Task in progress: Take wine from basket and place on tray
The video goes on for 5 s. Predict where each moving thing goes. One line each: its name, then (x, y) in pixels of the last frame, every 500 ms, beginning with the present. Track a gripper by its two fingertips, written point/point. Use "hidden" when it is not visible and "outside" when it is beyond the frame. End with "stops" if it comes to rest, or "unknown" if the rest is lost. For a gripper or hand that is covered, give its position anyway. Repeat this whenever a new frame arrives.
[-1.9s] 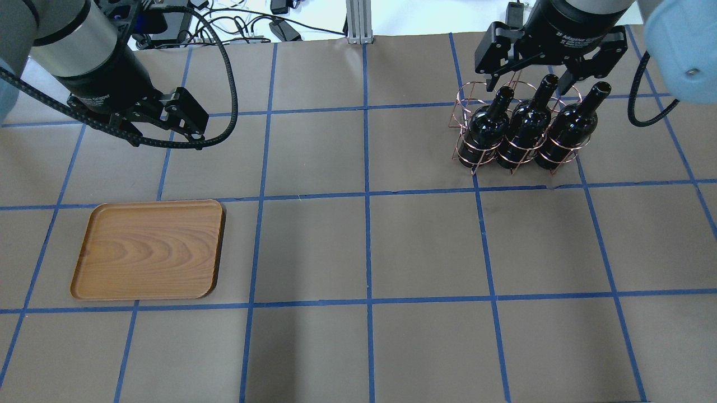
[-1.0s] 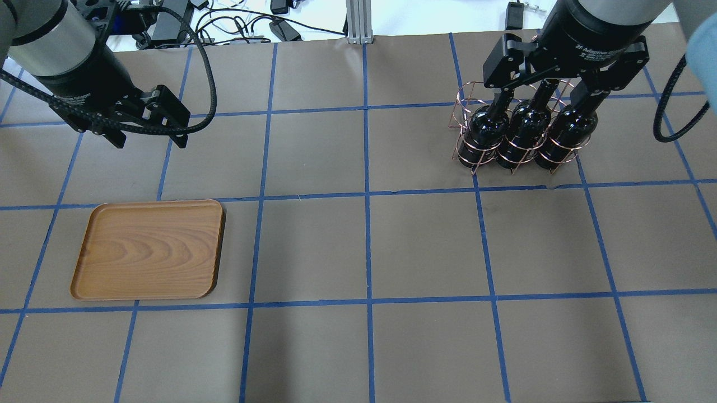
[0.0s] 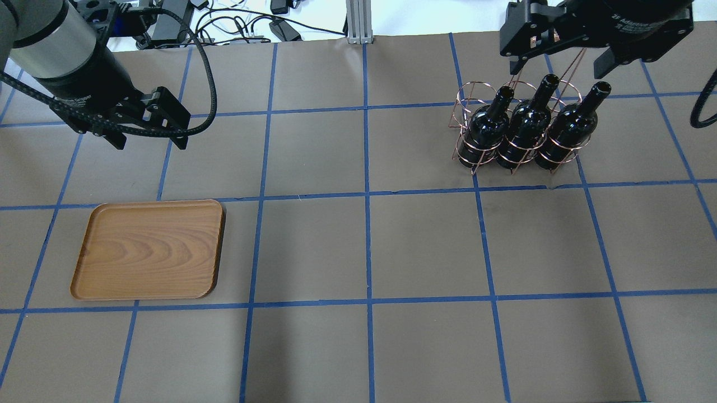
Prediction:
robot's left gripper: (124, 144)/(181, 143) (126, 146)/(183, 146) (132, 153)/(186, 152) (130, 146)/(184, 146) (118, 140)/(174, 140) (111, 145)/(169, 146) (113, 151)/(172, 153) (122, 152)/(184, 157) (131, 155)/(192, 160) (140, 159)/(201, 164) (139, 162)/(200, 167)
robot's right gripper: (515, 66)/(593, 70) (524, 60)/(601, 66) (525, 58)/(600, 63) (533, 58)/(610, 61) (529, 59)/(604, 62) (511, 92)/(583, 94) (505, 110)/(573, 112) (521, 105)/(583, 107) (543, 82)/(597, 85) (533, 74)/(585, 76) (529, 75)/(577, 77)

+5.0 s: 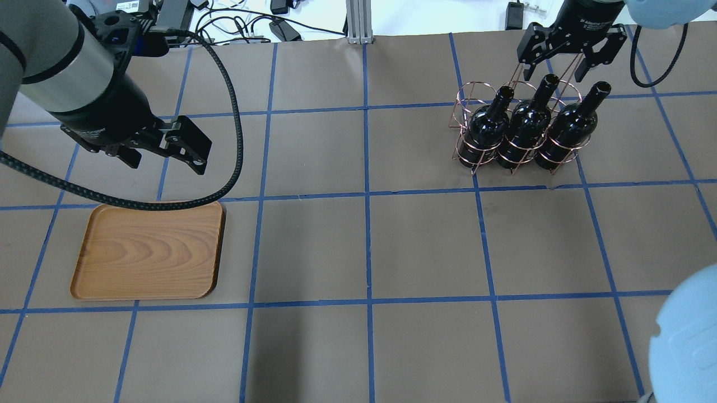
dark wine bottle: (527, 125) (527, 125) (527, 125) (528, 123) (535, 111) (553, 99) (499, 147) (409, 185) (340, 198) (306, 208) (297, 215)
robot's left gripper: (139, 162)/(200, 167) (139, 165)/(200, 170) (138, 168)/(199, 174) (138, 168)/(199, 174) (140, 168)/(200, 174) (139, 168)/(200, 174) (137, 168)/(198, 174) (134, 168)/(195, 174) (133, 168)/(195, 174) (129, 165)/(190, 172) (125, 163)/(187, 168)
robot's right gripper: (529, 75)/(577, 77) (530, 78)/(573, 80) (533, 83)/(566, 84) (535, 91)/(561, 91) (541, 84)/(559, 85) (578, 38)/(601, 38) (533, 106)/(558, 106) (402, 149)/(424, 151) (326, 166)/(345, 168) (290, 183)/(309, 185) (281, 185)/(305, 188)

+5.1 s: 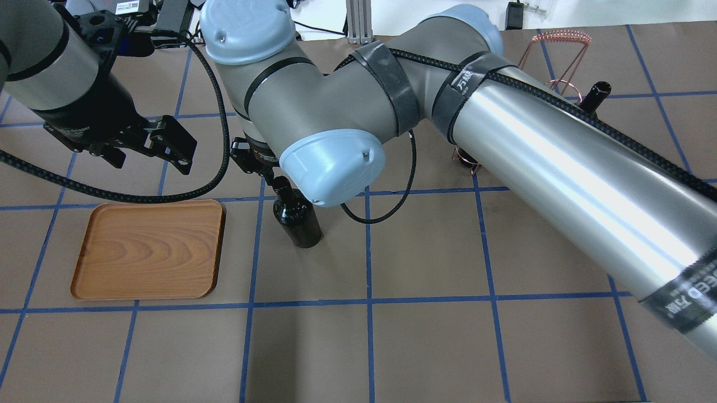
robot's left gripper: (123, 162)/(185, 168) (123, 162)/(185, 167) (127, 163)/(188, 169) (149, 168)/(209, 174) (200, 146)/(256, 155) (227, 136)/(280, 147) (257, 154)/(304, 163) (269, 174)/(313, 184) (267, 185)/(306, 195) (273, 185)/(299, 192) (274, 188)/(297, 194)
robot's right gripper: (275, 180)/(311, 184) (322, 137)/(379, 141) (414, 106)/(475, 106) (475, 112)/(539, 111) (478, 108)/(542, 108) stops

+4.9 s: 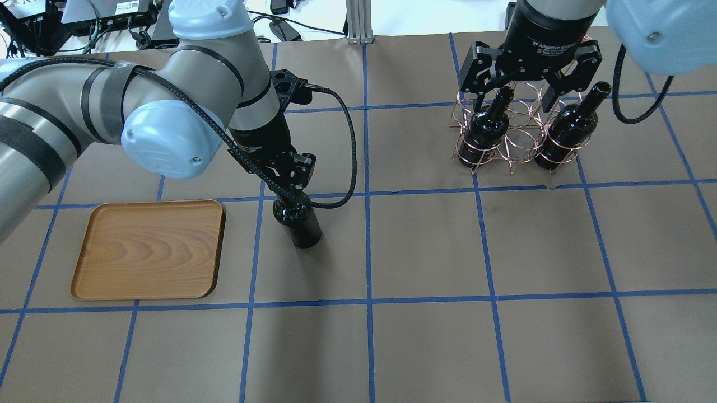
dark wine bottle: (296, 215) (296, 215) (292, 212) (267, 202) (191, 199) (130, 206) (119, 217) (116, 226) (119, 230) stops
robot's left gripper: (273, 186)/(298, 192) (272, 189)/(296, 195) (276, 189)/(292, 193) (245, 172)/(261, 177) (160, 158)/(177, 164) (90, 173)/(105, 179) (76, 187)/(90, 194) (72, 198)/(86, 204) (75, 201)/(89, 207) (76, 203)/(91, 210) (50, 196)/(93, 209)

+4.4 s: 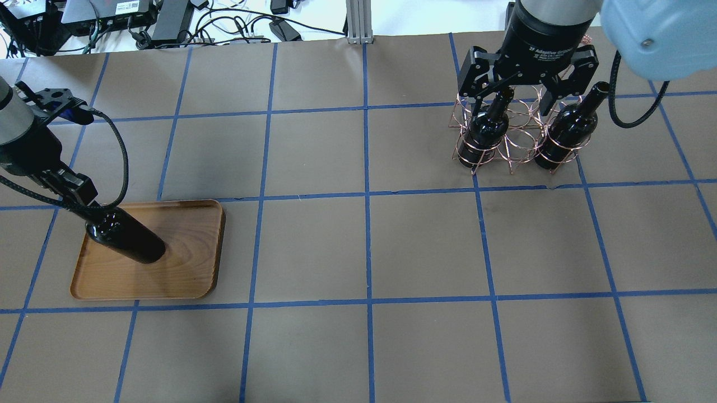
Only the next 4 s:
robot's left gripper: (77, 203)/(91, 209) (54, 197)/(94, 212) (52, 169)/(110, 177) (123, 154)/(185, 158) (142, 152)/(204, 156) (143, 154)/(205, 158) (143, 155)/(205, 159) (142, 157)/(204, 161) (140, 159)/(202, 164)
robot's right gripper: (477, 110)/(540, 110) (477, 110)/(540, 110) (477, 110)/(540, 111) (477, 106)/(539, 106) (472, 97)/(533, 98) stops

